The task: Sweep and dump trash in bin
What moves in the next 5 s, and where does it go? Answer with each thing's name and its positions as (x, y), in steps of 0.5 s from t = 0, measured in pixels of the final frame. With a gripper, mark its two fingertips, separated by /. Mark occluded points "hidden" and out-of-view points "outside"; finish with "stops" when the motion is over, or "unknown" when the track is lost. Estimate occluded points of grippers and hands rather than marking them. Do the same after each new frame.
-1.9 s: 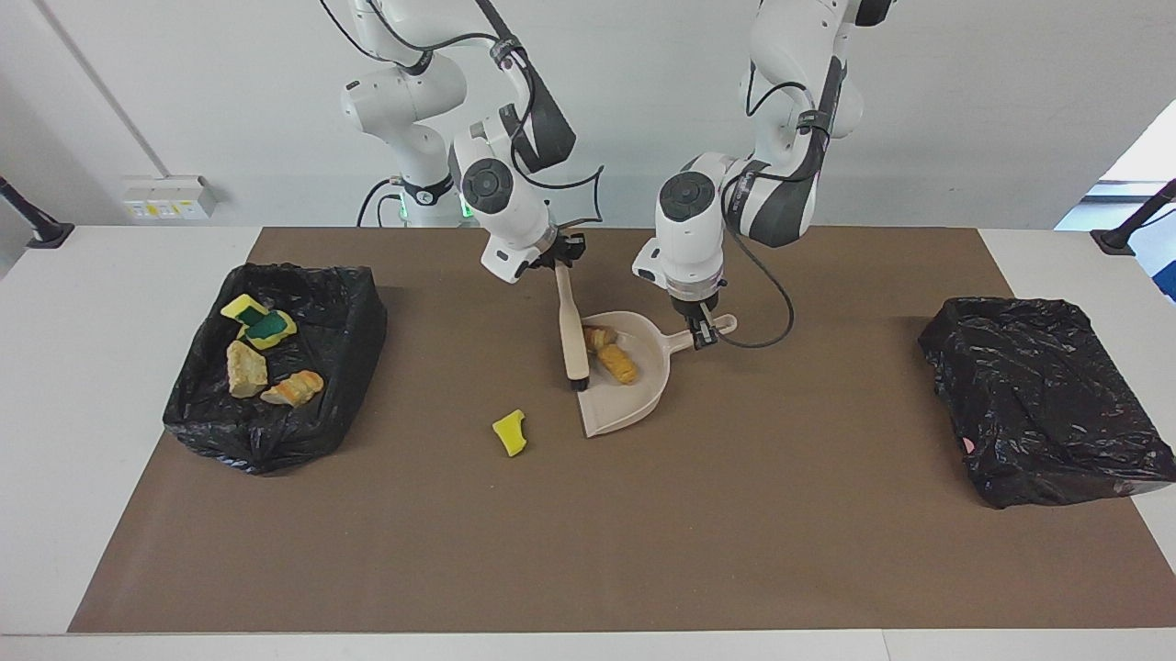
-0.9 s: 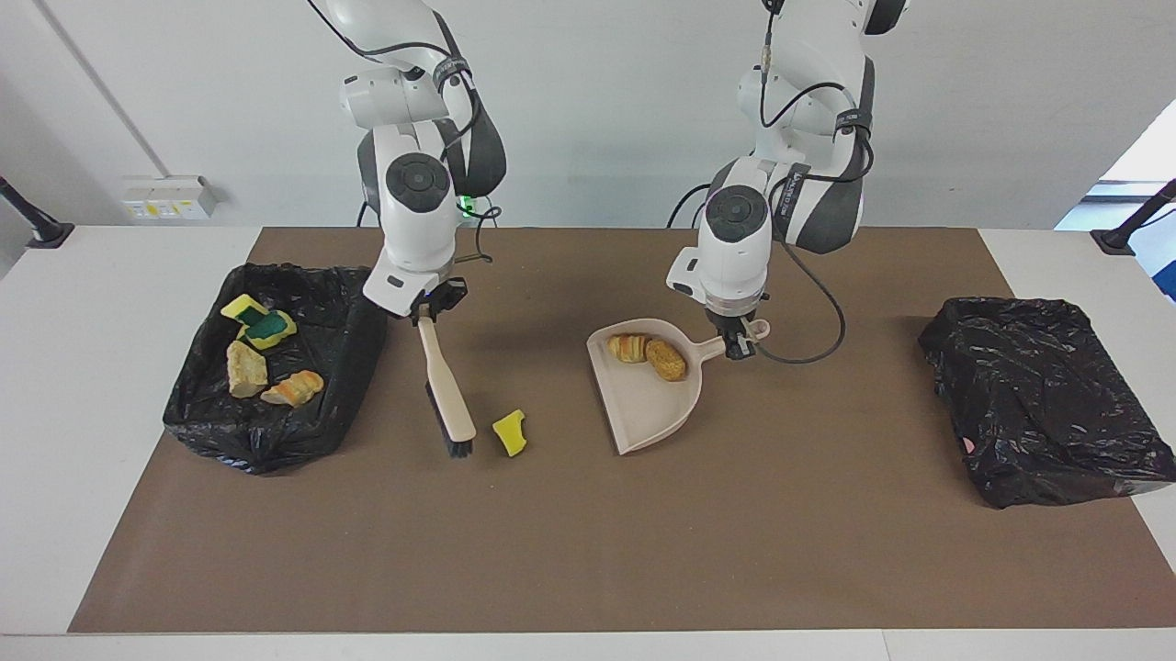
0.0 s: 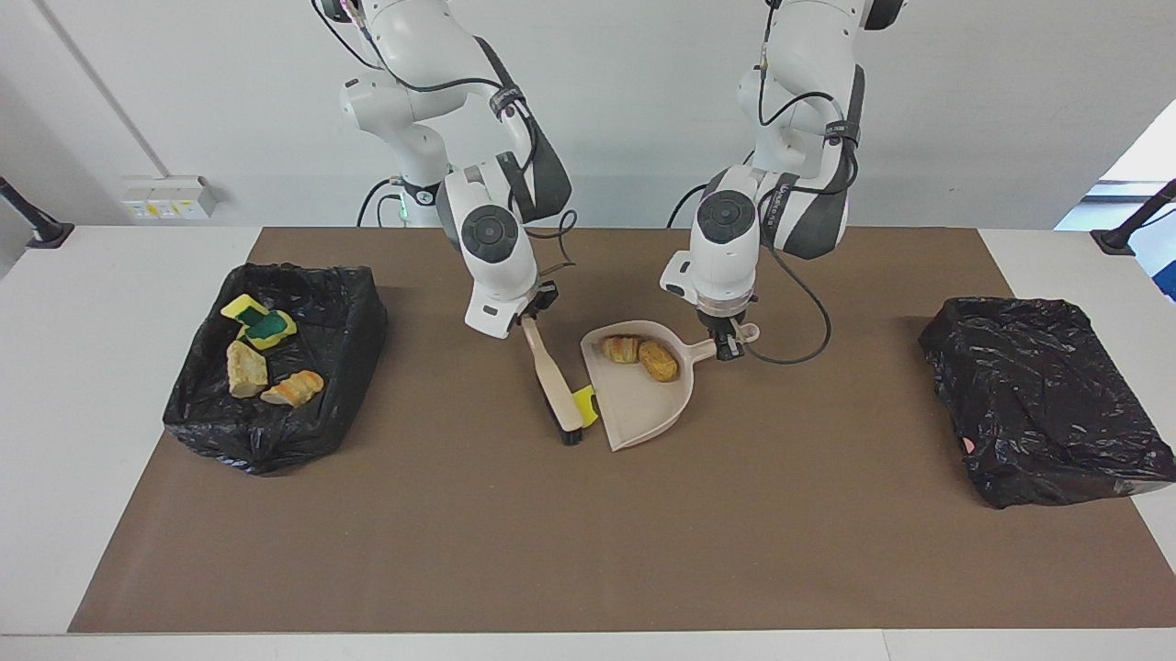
beige hand brush: (553, 378) (602, 351) (559, 315) (556, 271) (589, 265) (598, 272) (603, 278) stops
beige dustpan: (645, 378) (639, 384) (656, 386) (720, 382) (817, 367) (911, 345) (994, 335) (1056, 344) (1103, 340) (1147, 328) (1132, 321)
yellow and green sponge piece: (582, 406) (634, 375) (628, 386) (696, 382) (793, 369) (891, 348) (976, 338) (1037, 348) (1060, 373) (1055, 412) (1055, 415)
small striped croissant: (621, 349) (621, 351) (635, 353) (698, 344) (791, 326) (884, 309) (965, 303) (1018, 314) (1034, 327) (1029, 344) (1029, 345)
golden brown bread piece: (658, 360) (656, 364) (672, 365) (740, 360) (836, 347) (929, 330) (1013, 321) (1069, 326) (1075, 342) (1046, 371) (1044, 373)
robot's left gripper: (715, 342)/(721, 356) (709, 351)/(715, 365) (719, 354)/(726, 369) (802, 348)/(810, 364) (909, 337)/(917, 355) (1007, 326)/(1015, 343) (1098, 306)/(1109, 322) outside outside outside outside
robot's right gripper: (519, 321)/(531, 317) (583, 289)/(596, 286) (530, 250)/(544, 247) (541, 202)/(555, 200) (582, 211)/(594, 211) (591, 222)/(603, 222) (596, 228)/(608, 227) (594, 234)/(606, 233) (590, 238)/(621, 235) (550, 274)/(597, 272) (463, 295)/(515, 295)

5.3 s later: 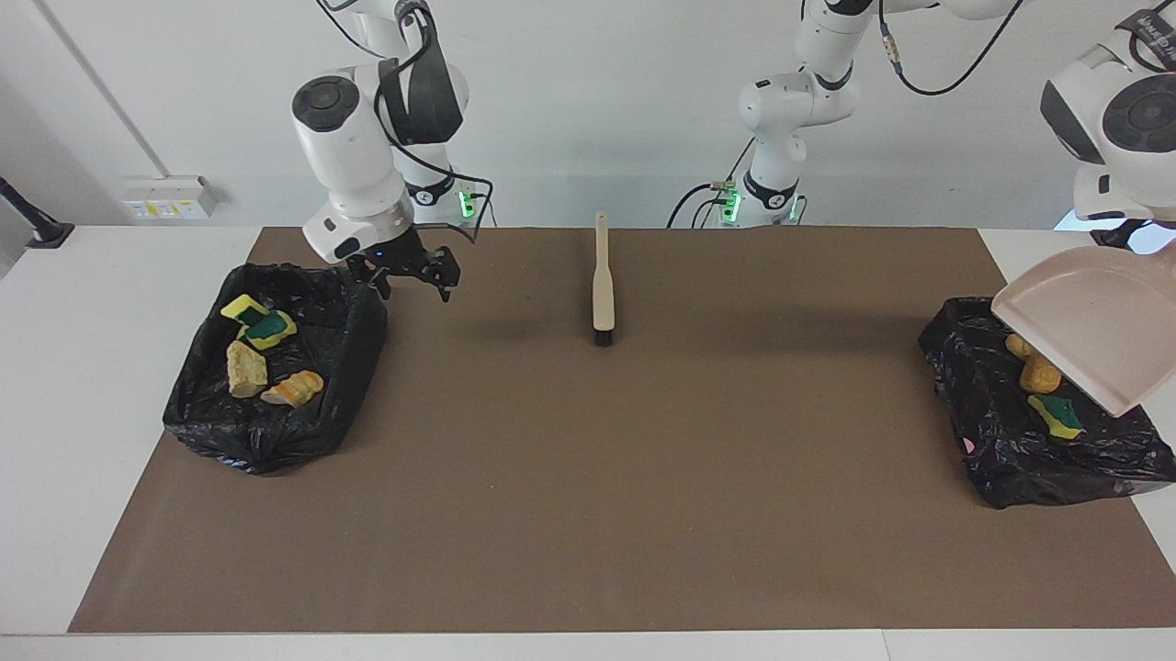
beige dustpan: (1099, 323) (1004, 339) (917, 355) (819, 364) (679, 388) (621, 410) (616, 426) stops
robot's left gripper: outside (1048, 244)/(1074, 252) (912, 260)/(936, 263) (817, 273)/(838, 275) (660, 303)/(678, 305) (620, 326)/(637, 327) (597, 347)/(618, 346) (615, 340)/(670, 336) (739, 332)/(798, 333) (852, 289)/(916, 297) (868, 254)/(932, 263)
robot's right gripper: (390, 296)/(445, 298) (306, 264)/(369, 266) (263, 202)/(332, 204) (248, 199)/(317, 201) stops

